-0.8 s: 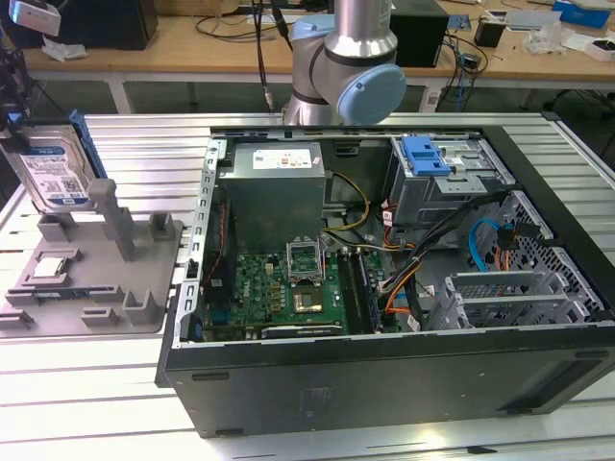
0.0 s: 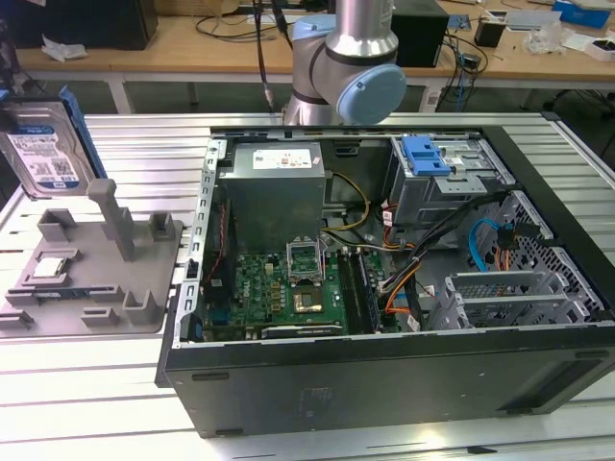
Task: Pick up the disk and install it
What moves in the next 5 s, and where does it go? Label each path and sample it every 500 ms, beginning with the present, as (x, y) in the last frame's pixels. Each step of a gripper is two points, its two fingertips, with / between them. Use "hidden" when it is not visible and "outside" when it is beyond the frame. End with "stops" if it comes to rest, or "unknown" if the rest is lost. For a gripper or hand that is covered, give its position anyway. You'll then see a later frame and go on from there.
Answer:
hard disk in blue caddy: (46, 146) (38, 128) (31, 110) (23, 91) (16, 71) (14, 60) (21, 61) (28, 62) (35, 64) (46, 67) (64, 72)
gripper: (16, 122)/(6, 134) (6, 106)/outside outside outside outside outside outside outside outside outside (15, 36)/(2, 46)

